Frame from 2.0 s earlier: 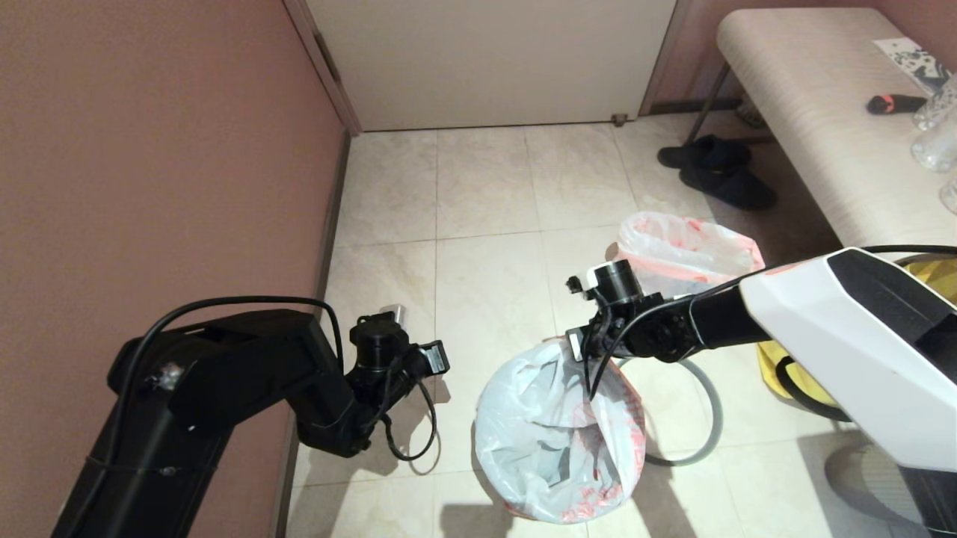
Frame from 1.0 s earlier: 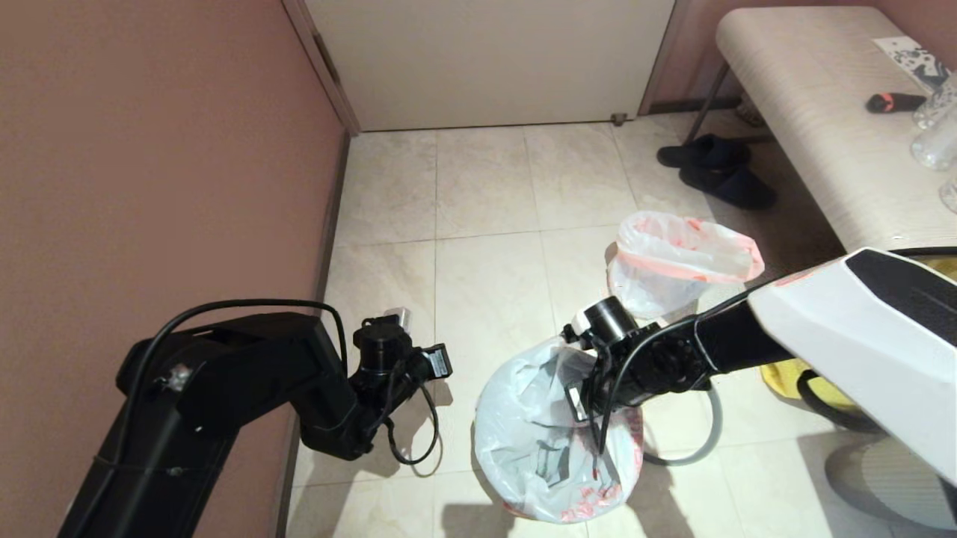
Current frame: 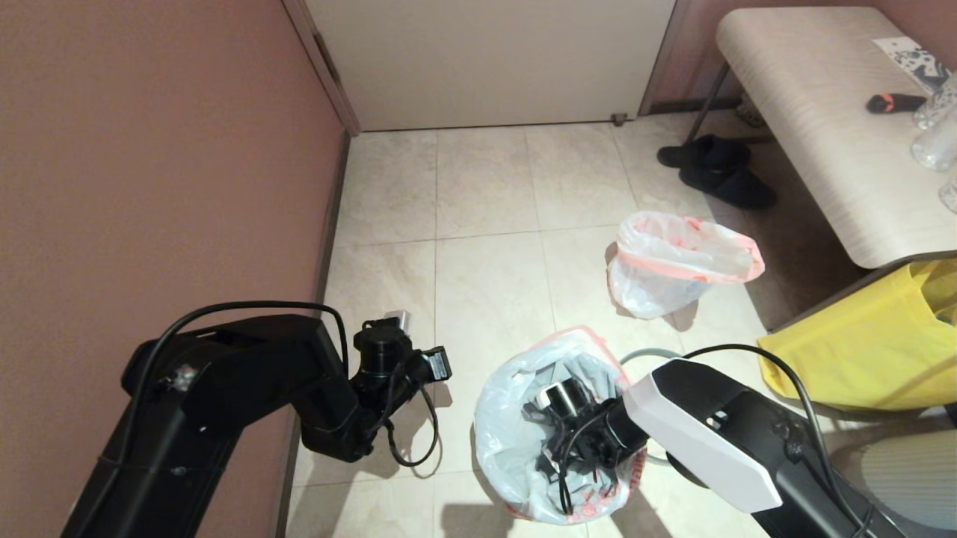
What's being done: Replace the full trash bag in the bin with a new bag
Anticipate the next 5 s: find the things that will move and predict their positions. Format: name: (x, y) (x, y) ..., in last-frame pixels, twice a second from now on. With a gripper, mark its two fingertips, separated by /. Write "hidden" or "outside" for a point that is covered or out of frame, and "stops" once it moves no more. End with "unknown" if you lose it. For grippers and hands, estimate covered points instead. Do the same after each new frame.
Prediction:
gray plastic bin ring: (667, 408) (667, 408) (667, 408) (667, 408) (667, 408) (667, 408) (667, 408) (667, 408) (667, 408) (667, 410) (668, 444)
robot's right gripper: (565, 435)/(565, 435) (562, 433)/(563, 432) (573, 393)/(574, 393) (670, 366)/(671, 366) (716, 383)/(717, 383) (719, 394)/(720, 394) (732, 409)/(733, 408) (720, 418)/(745, 414) (706, 427)/(742, 421) (710, 434)/(733, 430) (720, 438)/(724, 437)

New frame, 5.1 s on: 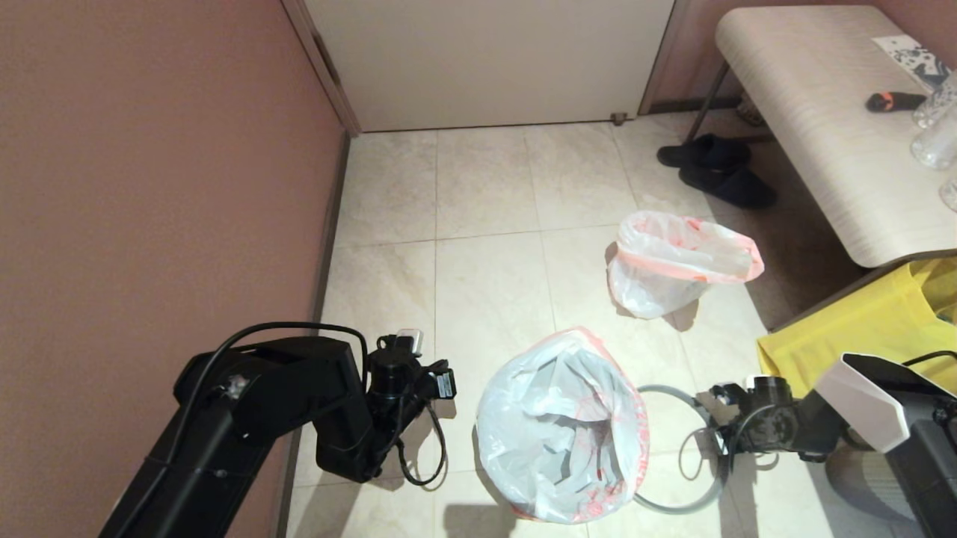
gray plastic bin ring: (668, 448) (682, 422) (704, 365) (724, 316) (740, 280) (689, 283) (623, 346) (586, 402) (576, 426) (564, 439) (553, 451)
beige door: (493, 60) (493, 60) (493, 60) (494, 60) (495, 61) (496, 62) (496, 63) (498, 64) (501, 66) (505, 68) (510, 71)
robot's right gripper: (720, 438)/(725, 437) (735, 414)/(740, 413) (769, 352)/(774, 351) (820, 284)/(827, 283) (845, 264)/(852, 264) (772, 280)/(779, 282) (705, 343)/(710, 343) (650, 409)/(655, 409) (649, 409)/(654, 409) (642, 421)/(647, 420) (627, 429)/(632, 428)

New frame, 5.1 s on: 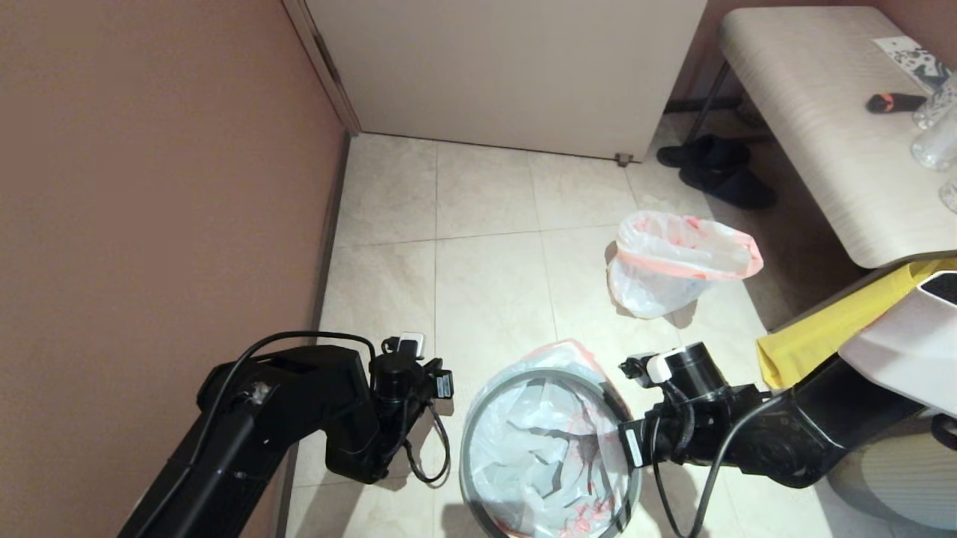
beige door: (511, 72) (515, 74) (518, 75) (521, 78) (524, 81) stops
robot's right gripper: (626, 433)/(631, 432) (624, 428)/(629, 426) (627, 411)/(633, 410) (635, 408)/(640, 407) (632, 415)/(637, 414) (631, 416)/(637, 414) (631, 416)/(636, 414) (628, 422)/(634, 421) (628, 424)/(634, 423) (617, 420)/(650, 411) (615, 407)/(663, 394)

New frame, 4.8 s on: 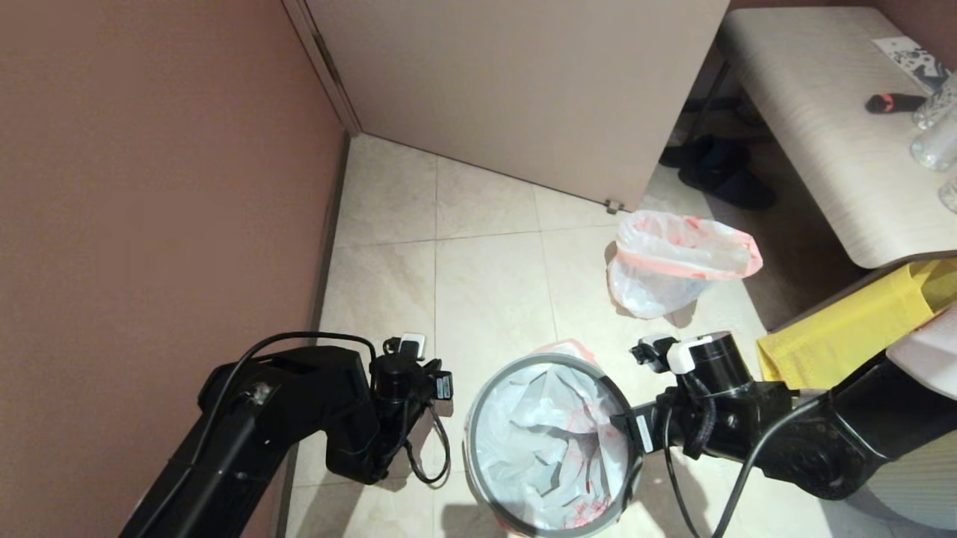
robot's left gripper: (435, 361)/(436, 361) (434, 362)/(435, 362) (434, 357)/(435, 357) (432, 343)/(433, 343) (454, 337)/(456, 337) (452, 384)/(453, 384) (463, 408)/(464, 408) (467, 423)/(468, 423) stops
robot's right gripper: (615, 415)/(660, 402) (627, 395)/(657, 387) (638, 402)/(640, 401) (645, 408)/(646, 408) (649, 403)/(650, 403) (648, 405)/(649, 404) (646, 409)/(648, 409) (646, 413)/(647, 412) (645, 418)/(646, 417) (649, 404)/(651, 403) (647, 405)/(648, 405)

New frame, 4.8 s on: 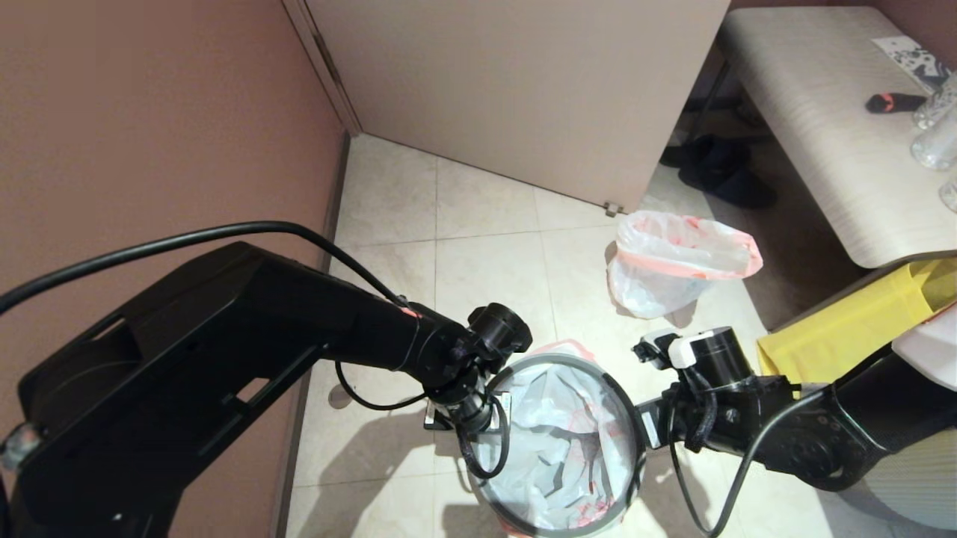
robot's left gripper: (474, 423)/(475, 423) (473, 422)/(474, 422) (472, 421)/(473, 421) (473, 428)/(474, 428) (472, 427)/(473, 427) (475, 377)/(476, 377) (424, 283)/(425, 283) (312, 248)/(313, 247) (83, 282)/(85, 281) outside outside
robot's right gripper: (648, 403)/(650, 403) (643, 412)/(644, 412) (639, 422)/(640, 421) (639, 424)/(640, 424) (639, 426)/(640, 426) (645, 409)/(646, 408) (698, 344)/(700, 344) (805, 303)/(806, 303) outside outside outside

